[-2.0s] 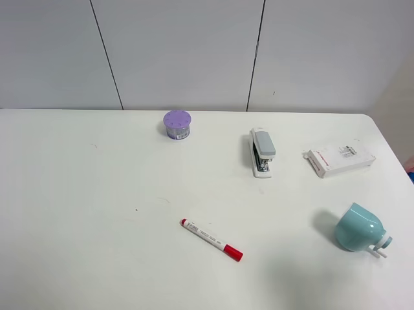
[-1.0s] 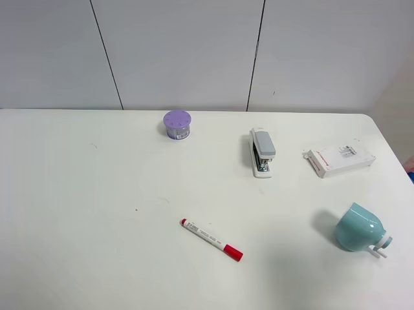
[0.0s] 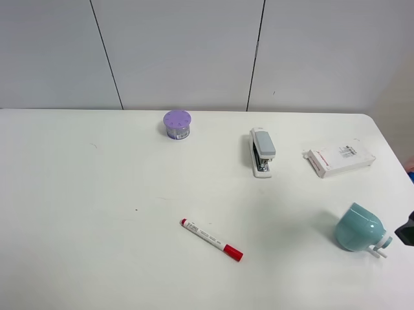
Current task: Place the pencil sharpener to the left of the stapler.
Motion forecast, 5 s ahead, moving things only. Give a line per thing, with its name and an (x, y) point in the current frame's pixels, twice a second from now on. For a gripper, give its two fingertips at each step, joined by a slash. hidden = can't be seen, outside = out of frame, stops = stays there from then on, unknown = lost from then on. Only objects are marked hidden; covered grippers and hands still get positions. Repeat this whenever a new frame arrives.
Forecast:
teal pencil sharpener: (361, 229) (361, 229) (361, 229) (361, 229) (361, 229) (361, 229) (362, 230) (364, 239) (339, 197) (301, 151) (256, 134)
black robot gripper: (405, 245)/(413, 218) (399, 246)/(413, 220) (375, 229)/(404, 205) (365, 235)/(395, 210) (355, 242)/(385, 216) (346, 250)/(374, 224) (349, 246)/(371, 225) (349, 251)/(372, 232) (321, 207)/(347, 191) (283, 159)/(312, 147) (239, 140)/(270, 132)

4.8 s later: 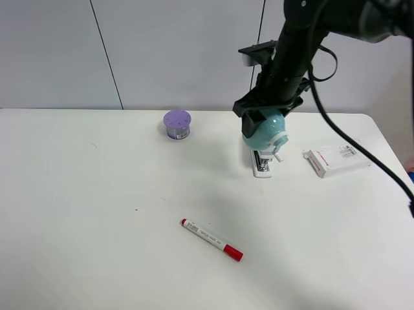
teal pencil sharpener: (265, 131) (242, 139) (225, 147) (223, 153) (221, 153) stops
black robot gripper: (248, 138)/(279, 128) (227, 144)/(257, 137) (211, 151)/(240, 146) (209, 157)/(240, 152) (205, 159)/(242, 154) (197, 115)/(239, 112) (257, 72)/(309, 59) outside outside outside outside

